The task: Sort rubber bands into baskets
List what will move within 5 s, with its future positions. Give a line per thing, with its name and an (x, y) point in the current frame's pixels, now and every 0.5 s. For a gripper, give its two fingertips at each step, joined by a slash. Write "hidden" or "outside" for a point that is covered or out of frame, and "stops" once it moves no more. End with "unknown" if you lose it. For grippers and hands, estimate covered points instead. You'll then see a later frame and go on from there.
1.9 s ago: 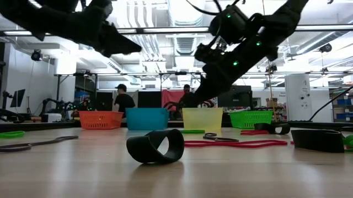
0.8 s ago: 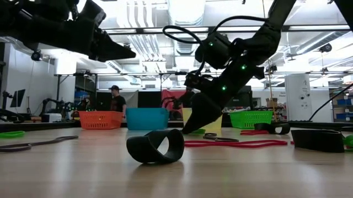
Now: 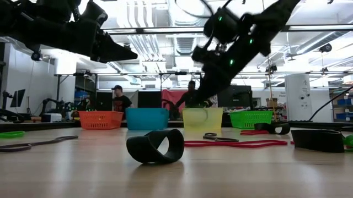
green rubber band: (195, 114) (200, 76) (200, 99) hidden hidden hidden hidden hidden hidden hidden hidden
long dark purple rubber band: (34, 144) (34, 144) (34, 144) (34, 144) (34, 144) (34, 144) (34, 144) (35, 144) (47, 127) (67, 100) (82, 98)
robot's left gripper: (137, 57)/(137, 57) (137, 54)/(137, 54) (137, 52)/(137, 52) (133, 65)/(133, 65) (95, 81)/(95, 81) (58, 102)/(65, 101) (53, 129)/(67, 129) (49, 151)/(56, 152) (60, 135)/(60, 135) (90, 71)/(90, 71) (99, 61)/(99, 61)
robot's right gripper: (190, 102)/(190, 102) (197, 71)/(197, 71) (199, 92)/(200, 93) (197, 76)/(200, 77) (212, 60)/(213, 63) (217, 65)/(217, 68) (215, 58)/(215, 61) (213, 55)/(213, 58) (216, 60)/(216, 62) (218, 63)/(217, 66) (215, 64)/(214, 65)

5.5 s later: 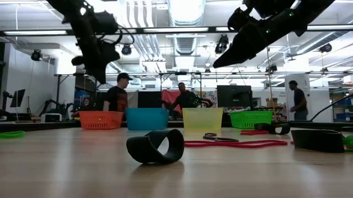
long dark purple rubber band: (96, 96) (99, 112) hidden hidden hidden hidden hidden hidden hidden hidden hidden
robot's left gripper: (103, 84)/(103, 84) (101, 103)/(101, 103) (97, 99)/(101, 100) (126, 55)/(128, 53) (129, 48)/(130, 46) (129, 47)/(130, 45) (129, 48)/(130, 46) (131, 54)/(132, 52) (133, 59)/(135, 57) stops
robot's right gripper: (215, 64)/(214, 66) (220, 73)/(220, 75) (220, 74)/(220, 76) (255, 93)/(260, 95) (271, 100)/(277, 101) (260, 120)/(265, 118) (266, 132)/(269, 130) (261, 116)/(261, 116) (259, 112)/(261, 112) (261, 121)/(264, 120) (260, 129)/(263, 126)

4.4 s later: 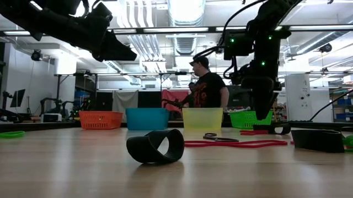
wide black rubber band: (263, 128) (263, 128) (262, 127) (248, 107) (213, 67) (182, 58) (158, 72) (153, 85) (149, 107) (147, 120) hidden
robot's left gripper: (134, 58)/(136, 57) (134, 58)/(136, 57) (134, 58)/(136, 57) (134, 59)/(136, 57) (135, 57)/(136, 54) (138, 51)/(138, 47) (135, 47)/(135, 44) (125, 59)/(127, 59) (123, 62)/(125, 62) (117, 65)/(119, 63) (60, 79)/(64, 76)
robot's right gripper: (260, 120)/(264, 118) (262, 126)/(265, 124) (261, 130)/(262, 129) (254, 111)/(254, 111) (210, 61)/(210, 61) (177, 51)/(177, 51) (154, 72)/(154, 72) (152, 87)/(152, 87) (152, 83)/(155, 84) (159, 80)/(163, 82) (190, 61)/(192, 64)

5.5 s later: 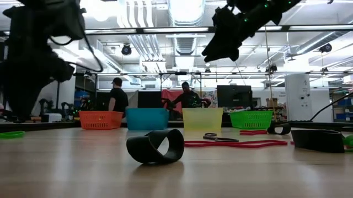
green rubber band: (10, 134) (14, 133) (20, 133) (24, 134) (24, 134) (30, 132) (58, 116) (107, 80) (147, 57) (165, 53) (169, 51)
robot's left gripper: (17, 116)/(23, 115) (12, 138)/(18, 139) (34, 131)/(34, 131) (61, 97)/(61, 97) (27, 132)/(31, 134) (30, 139)/(30, 140) (62, 109)/(62, 109) (113, 63)/(113, 63) (153, 36)/(153, 36) (170, 41)/(170, 41) (171, 35)/(171, 35)
robot's right gripper: (203, 55)/(206, 59) (202, 57)/(204, 62) (202, 57)/(204, 62) (203, 59)/(204, 63) (205, 64)/(206, 68) (204, 62)/(205, 66) (203, 63)/(204, 67) (198, 55)/(198, 59) (185, 42)/(185, 47) (164, 45)/(167, 52) (163, 49)/(164, 51)

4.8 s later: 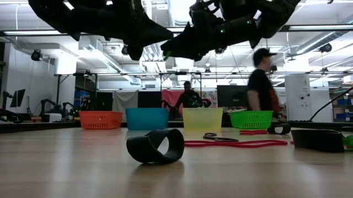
green rubber band: (169, 51) (170, 52) (193, 74) (203, 90) hidden hidden hidden hidden hidden hidden hidden
robot's left gripper: (171, 35)/(171, 35) (171, 39)/(171, 35) (163, 48)/(165, 37) (155, 59)/(159, 50) (156, 61)/(159, 52) (155, 62)/(158, 54) (155, 61)/(158, 54) (152, 60)/(154, 55) (143, 32)/(144, 29) (145, 39)/(145, 37) (151, 48)/(152, 47)
robot's right gripper: (162, 48)/(164, 53) (164, 53)/(164, 53) (191, 78)/(191, 78) (201, 86)/(201, 86) (199, 87)/(202, 88) (203, 81)/(205, 85) (255, 96)/(251, 97) (256, 119)/(251, 117) (257, 127)/(251, 124) (260, 140)/(255, 137) (255, 141)/(255, 141)

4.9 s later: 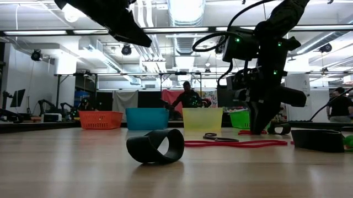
red rubber band: (253, 132) (234, 119) (207, 76) (235, 77) (240, 92) (244, 107) hidden hidden hidden hidden hidden
robot's left gripper: (149, 46)/(150, 43) (156, 52)/(158, 50) (158, 37)/(161, 32) (159, 36)/(162, 29) (158, 41)/(161, 35) (152, 56)/(155, 49) (116, 85)/(113, 72) outside outside outside outside
robot's right gripper: (257, 142)/(256, 142) (232, 111)/(232, 111) (200, 56)/(200, 56) (231, 63)/(231, 63) (243, 94)/(243, 94) (241, 99)/(244, 98) (218, 91)/(222, 92) (214, 88)/(216, 89) (209, 83)/(212, 84) stops

